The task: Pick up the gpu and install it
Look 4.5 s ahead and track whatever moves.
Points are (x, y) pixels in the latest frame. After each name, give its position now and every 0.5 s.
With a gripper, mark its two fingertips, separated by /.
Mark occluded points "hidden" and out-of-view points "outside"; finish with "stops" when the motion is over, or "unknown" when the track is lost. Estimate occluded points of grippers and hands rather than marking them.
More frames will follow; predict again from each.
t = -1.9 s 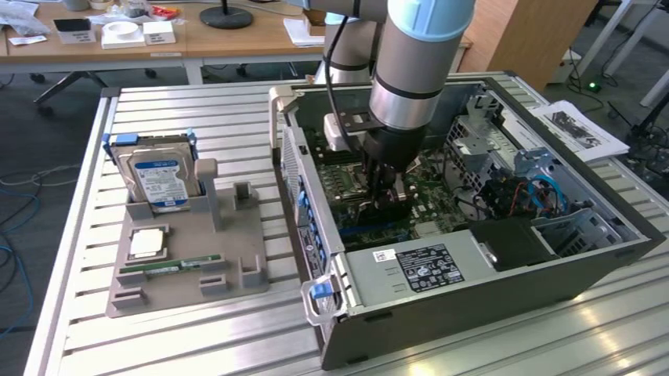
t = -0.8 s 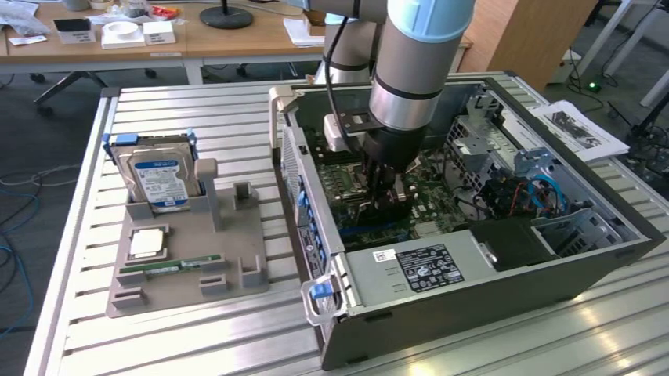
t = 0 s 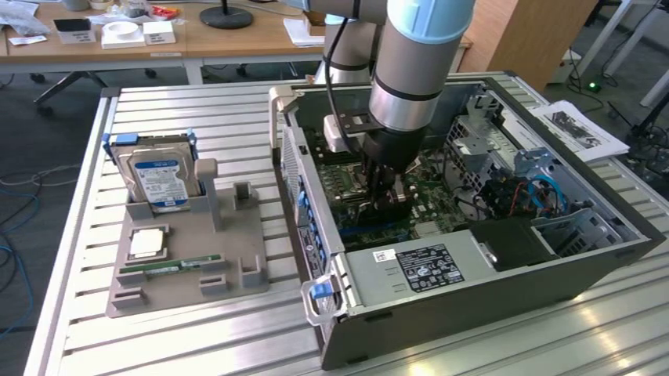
gripper: (371, 205)/(374, 213) (371, 205)/(374, 214) (371, 205)/(374, 214) (371, 205)/(374, 214) (370, 204)/(375, 215) (368, 199)/(377, 219) (368, 196)/(378, 220) (369, 191)/(379, 215) (371, 184)/(381, 208) (373, 177)/(383, 201)

